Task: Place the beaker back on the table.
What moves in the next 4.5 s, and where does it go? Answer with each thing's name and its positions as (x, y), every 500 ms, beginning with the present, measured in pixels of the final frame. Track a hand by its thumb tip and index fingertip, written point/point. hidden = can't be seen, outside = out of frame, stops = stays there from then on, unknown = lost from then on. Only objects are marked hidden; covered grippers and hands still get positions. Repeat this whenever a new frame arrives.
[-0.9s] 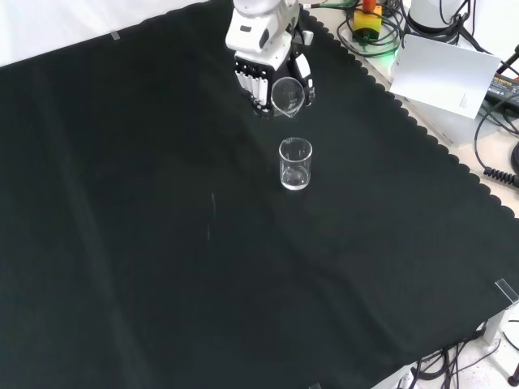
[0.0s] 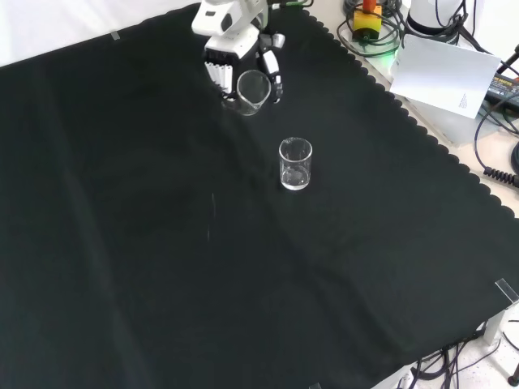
clear glass beaker: (252, 92) (230, 122) (214, 144) (209, 152) (205, 159) stops
five-fingered robot hand: (277, 100)/(232, 98) (256, 126)/(210, 127) (240, 148)/(193, 149) (234, 156)/(187, 156) (230, 162)/(183, 162) (231, 163)/(185, 165) (232, 162)/(186, 166) (228, 155)/(183, 160) (229, 150)/(180, 156) (233, 144)/(173, 151)

